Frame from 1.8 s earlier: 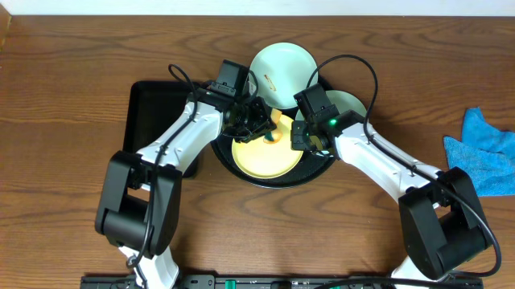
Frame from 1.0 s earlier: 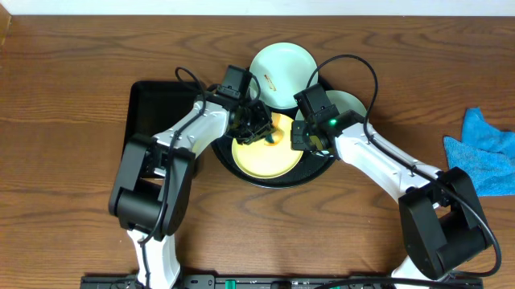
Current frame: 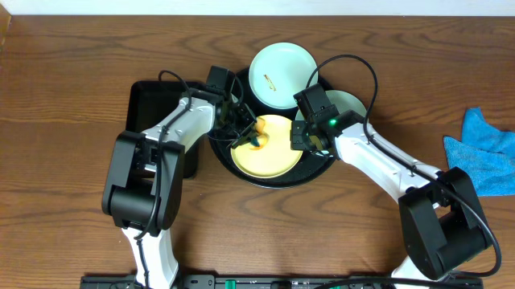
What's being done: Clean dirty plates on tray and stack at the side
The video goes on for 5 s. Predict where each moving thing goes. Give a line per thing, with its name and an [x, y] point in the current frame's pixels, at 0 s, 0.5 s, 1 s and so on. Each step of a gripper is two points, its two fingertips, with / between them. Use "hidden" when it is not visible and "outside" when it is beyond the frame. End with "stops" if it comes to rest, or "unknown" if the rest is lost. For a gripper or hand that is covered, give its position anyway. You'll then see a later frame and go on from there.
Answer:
yellow plate: [267, 147] [270, 141] [273, 135] [271, 126] [267, 116] [262, 106] [288, 93] [335, 78] [367, 80] [390, 94] [398, 100]
yellow and green sponge: [258, 134] [231, 124] [204, 115] [188, 115] [179, 121] [169, 127] [166, 130] stops
robot's left gripper: [256, 138]/[258, 137] [254, 123]/[255, 122] [217, 108]/[218, 106] [172, 116]/[173, 115] [164, 130]/[165, 128] stops
robot's right gripper: [302, 138]/[302, 138] [302, 137]/[302, 137] [306, 131]/[306, 131] [301, 92]/[301, 92] [272, 79]/[272, 79] [271, 84]/[271, 84] [265, 87]/[265, 87] [341, 63]/[341, 63] [453, 86]/[453, 86] [434, 102]/[440, 105] [419, 97]/[439, 102]

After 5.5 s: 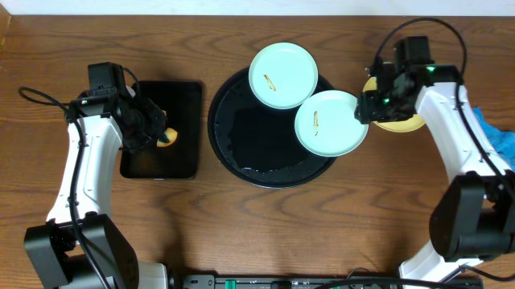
pale green plate: [332, 123] [332, 123] [332, 123] [332, 123] [332, 122] [317, 124] [290, 129] [286, 134] [290, 140] stops
yellow and green sponge: [166, 130] [166, 130] [166, 130] [166, 130] [166, 130] [165, 129] [179, 121] [226, 117] [269, 133] [281, 147] [279, 153]
robot's left gripper: [162, 131]/[164, 130] [162, 131]/[164, 130] [162, 131]/[164, 130] [162, 131]/[164, 130] [162, 131]/[164, 130] [162, 130]/[163, 128] [166, 122]/[168, 121] [230, 113]/[232, 112] [271, 132]/[273, 132] [278, 149]/[280, 150] [278, 151]/[279, 152]
robot's right gripper: [357, 115]/[378, 114] [360, 123]/[374, 124] [367, 124]/[375, 125] [365, 124]/[372, 125] [365, 123]/[365, 123] [354, 109]/[354, 109] [318, 120]/[318, 120] [320, 125]/[320, 125] [324, 139]/[324, 139] [323, 143]/[323, 143] [323, 143]/[323, 143]

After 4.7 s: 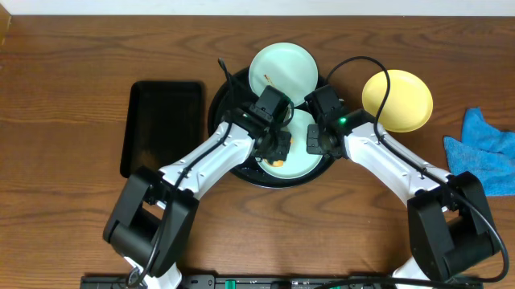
yellow and green sponge: [280, 150] [278, 154] [276, 157] [276, 166] [276, 169] [276, 166] [276, 165] [276, 164] [277, 164] [277, 161] [277, 155]
robot's left gripper: [278, 150]/[280, 150] [276, 154]/[278, 155] [275, 158]/[277, 158] [276, 165]/[278, 165] [277, 174]/[279, 174] [277, 168]/[279, 168] [275, 169]/[277, 169] [276, 167]/[278, 167] [277, 167]/[279, 166] [280, 162]/[282, 161] [280, 155]/[282, 155]

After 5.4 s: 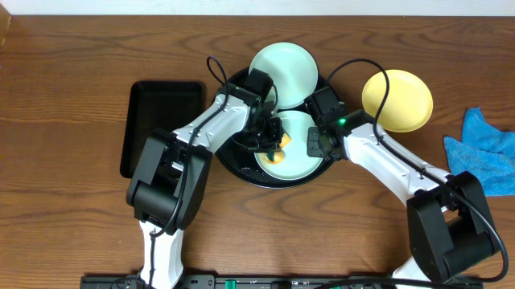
pale green plate: [289, 145] [289, 145] [289, 144] [289, 145] [291, 144] hidden hidden hidden [275, 118] stops
yellow and green sponge: [277, 149] [277, 144] [278, 141] [287, 122] [245, 91] [218, 105] [191, 119] [172, 128] [164, 133] [159, 147] [159, 148]
robot's left gripper: [277, 150]/[278, 150] [277, 146]/[278, 146] [280, 141]/[282, 141] [288, 120]/[290, 120] [243, 92]/[245, 91] [181, 112]/[182, 111] [179, 129]/[181, 128] [168, 122]/[170, 121] [159, 134]/[174, 128] [150, 134]/[174, 126] [160, 137]/[162, 136]
robot's right gripper: [324, 146]/[324, 146] [324, 146]/[324, 146] [324, 146]/[324, 146] [324, 147]/[324, 147] [326, 143]/[326, 143] [320, 98]/[320, 98] [296, 86]/[296, 86] [301, 93]/[301, 93] [307, 103]/[307, 103] stops

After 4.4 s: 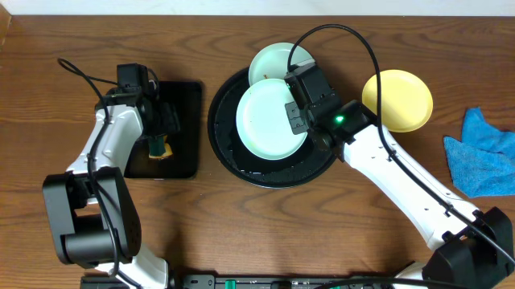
pale green plate: [272, 119] [272, 120] [272, 120] [273, 120] [273, 120] [273, 120] [273, 121] [274, 126] [276, 135] [275, 135] [273, 140]
yellow and green sponge: [159, 147] [159, 148] [162, 146] [166, 143] [170, 142] [170, 147] [170, 146] [169, 143] [164, 130] [159, 118] [179, 118]
robot's left gripper: [151, 133]/[175, 125] [159, 137]/[162, 136] [152, 131]/[175, 123] [154, 130]/[175, 123] [162, 129]/[177, 124] [161, 151]/[180, 143] [155, 141]/[179, 131] [166, 132]/[167, 131] [153, 107]/[155, 107] [150, 101]/[152, 100] [164, 101]/[166, 100]
robot's right gripper: [306, 103]/[306, 103] [306, 104]/[306, 104] [306, 104]/[306, 104] [306, 104]/[306, 104] [306, 105]/[306, 105] [306, 105]/[306, 105] [306, 105]/[306, 105] [308, 114]/[308, 114] [311, 121]/[311, 121] [308, 123]/[308, 123] [308, 127]/[308, 127]

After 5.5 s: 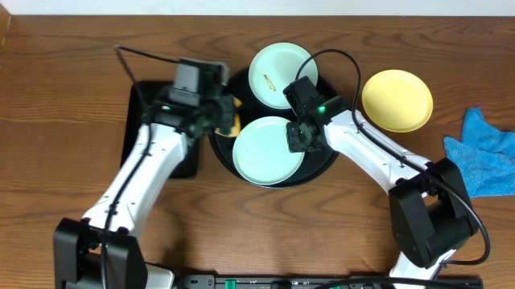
yellow and green sponge: [228, 119] [250, 148] [250, 155] [249, 160] [250, 155] [252, 147] [255, 135] [257, 120] [259, 105] [214, 127] [169, 145]
robot's left gripper: [229, 109]/[231, 109] [255, 135]/[257, 135] [252, 147]/[254, 147] [252, 149]/[254, 149] [254, 144]/[255, 144] [257, 133]/[259, 133] [262, 121]/[264, 122] [271, 108]/[274, 109] [258, 94]/[260, 94] [188, 115]/[190, 115] [166, 135]/[168, 134]
robot's right gripper: [303, 142]/[303, 142] [303, 143]/[303, 143] [303, 143]/[303, 143] [303, 143]/[303, 143] [304, 143]/[304, 143] [305, 142]/[305, 142] [307, 141]/[307, 141] [307, 141]/[307, 141] [306, 141]/[306, 141] [309, 112]/[309, 112] [301, 85]/[301, 85]

